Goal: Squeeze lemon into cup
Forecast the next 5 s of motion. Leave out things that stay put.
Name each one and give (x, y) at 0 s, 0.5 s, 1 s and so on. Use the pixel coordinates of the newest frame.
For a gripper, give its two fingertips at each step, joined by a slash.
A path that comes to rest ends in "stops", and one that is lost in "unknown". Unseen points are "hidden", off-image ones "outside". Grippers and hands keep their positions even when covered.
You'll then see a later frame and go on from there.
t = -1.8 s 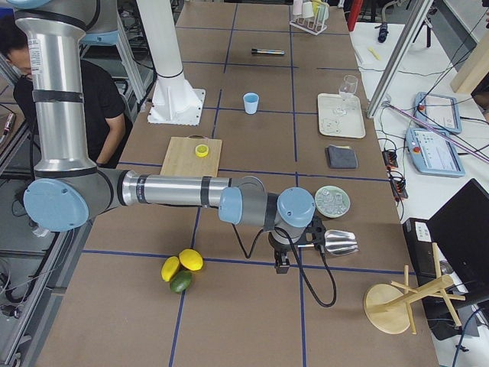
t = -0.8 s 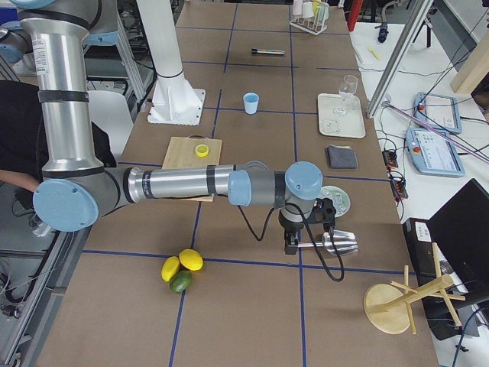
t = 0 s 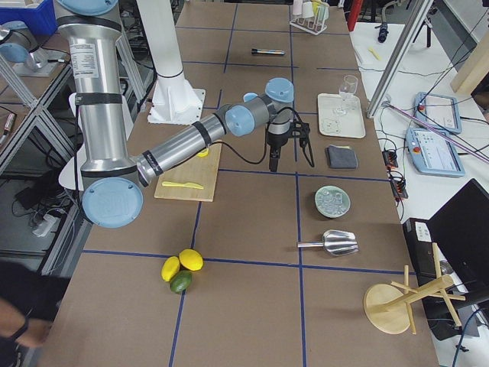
robot's right gripper: (276, 152)/(273, 171) (254, 135)/(249, 152) (228, 132)/(223, 147) (217, 136)/(213, 151) (210, 142)/(206, 156) (204, 143)/(201, 158) (203, 144)/(199, 158) (203, 145)/(200, 158) (203, 147)/(200, 157) stops

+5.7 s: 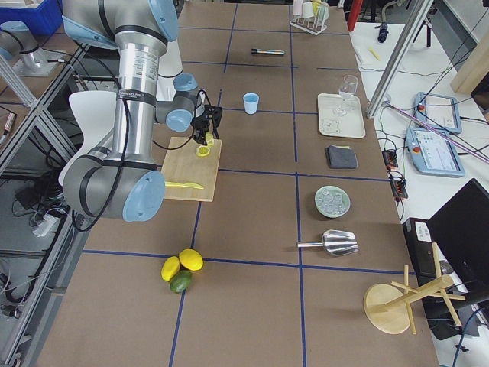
yellow lemon slice: (209, 139) (224, 115) (239, 93) (246, 90) (253, 88) hidden hidden hidden hidden hidden hidden
robot's left gripper: outside outside outside outside outside outside outside outside outside (289, 1)/(288, 7) (290, 7)/(289, 14)
robot's right gripper: (208, 137)/(205, 145) (220, 122)/(216, 130) (238, 90)/(235, 98) (253, 80)/(250, 86) (256, 83)/(253, 89) (253, 90)/(250, 95) (253, 90)/(249, 97) (253, 86)/(247, 97) (257, 92)/(252, 104) (269, 115)/(268, 128) (271, 149)/(273, 166)

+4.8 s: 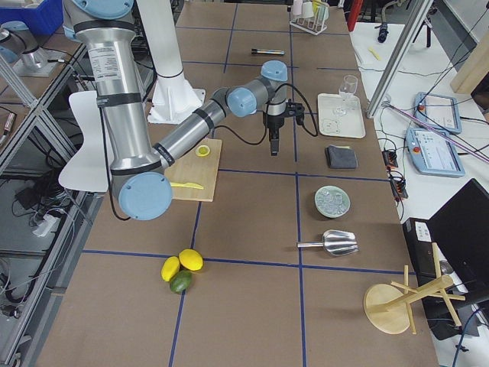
metal muddler with black tip: (268, 52) (268, 52) (268, 52) (268, 52) (268, 52) (268, 52) (268, 52) (273, 50) (281, 46) (286, 43) (289, 41)
robot's left gripper: (290, 4)/(289, 11) (286, 19)/(286, 26) (281, 34)/(281, 41) (276, 45)/(275, 52) (275, 47)/(274, 54) (275, 47)/(274, 55) (274, 51)/(274, 54) (275, 50)/(275, 53) (284, 45)/(284, 48) (296, 41)/(295, 43) (302, 35)/(301, 37)
robot's right gripper: (272, 139)/(274, 155) (269, 167)/(272, 187) (268, 178)/(272, 200) (268, 179)/(272, 202) (268, 180)/(272, 202) (268, 180)/(272, 202) (268, 180)/(272, 202) (269, 180)/(272, 202) (269, 178)/(272, 201) (270, 178)/(273, 200) (266, 186)/(268, 210)

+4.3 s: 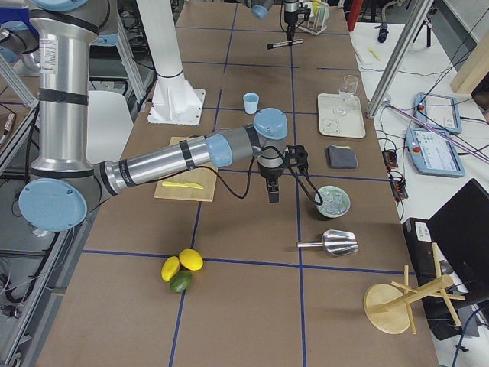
metal muddler with black tip: (285, 44) (288, 41) (291, 39) (284, 46) (275, 54) (268, 63) (264, 71) (261, 77) (259, 80) (256, 83) (255, 86)
robot's left gripper: (292, 43)/(291, 45) (299, 38)/(298, 40) (301, 35)/(300, 36) (293, 33)/(291, 34) (278, 46)/(277, 47) (276, 61)/(274, 64) (270, 68)/(267, 70) (267, 70)/(265, 72) (265, 72)/(263, 75) (262, 77)/(259, 79) (260, 84)/(257, 86)
robot's right gripper: (269, 178)/(273, 200) (268, 182)/(271, 205) (264, 190)/(265, 214) (262, 193)/(262, 217) stops

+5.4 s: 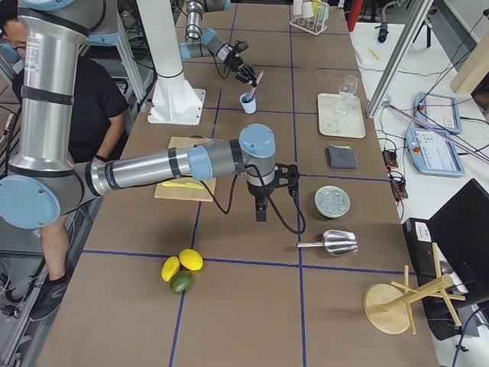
metal muddler with black tip: (254, 88) (260, 75) (266, 63) (285, 49) (286, 39) (280, 31) (273, 24) (269, 28) (267, 34) (266, 38) (266, 42)
robot's left gripper: (260, 83)/(257, 85) (261, 72)/(258, 74) (271, 56)/(268, 58) (294, 45)/(291, 47) (294, 31)/(291, 32) (286, 23)/(285, 25) (280, 22)/(279, 24) (273, 29)/(272, 32) (273, 35)/(273, 37) (272, 40)/(271, 42) (272, 40)/(271, 42)
robot's right gripper: (263, 194)/(262, 218) (263, 193)/(263, 218) (263, 194)/(263, 219) (261, 199)/(260, 224) (260, 211)/(260, 237) (258, 222)/(258, 249) stops

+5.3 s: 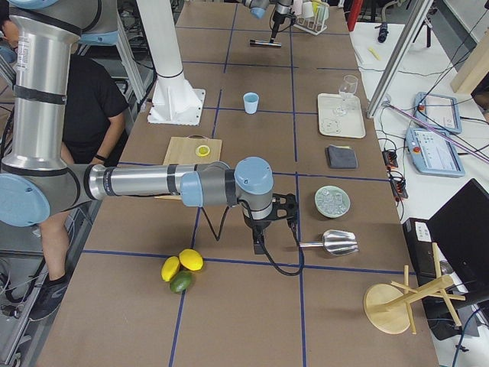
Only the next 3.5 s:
robot's left gripper: (273, 37)/(272, 42) (286, 24)/(284, 29) outside/(297, 1) outside outside stops

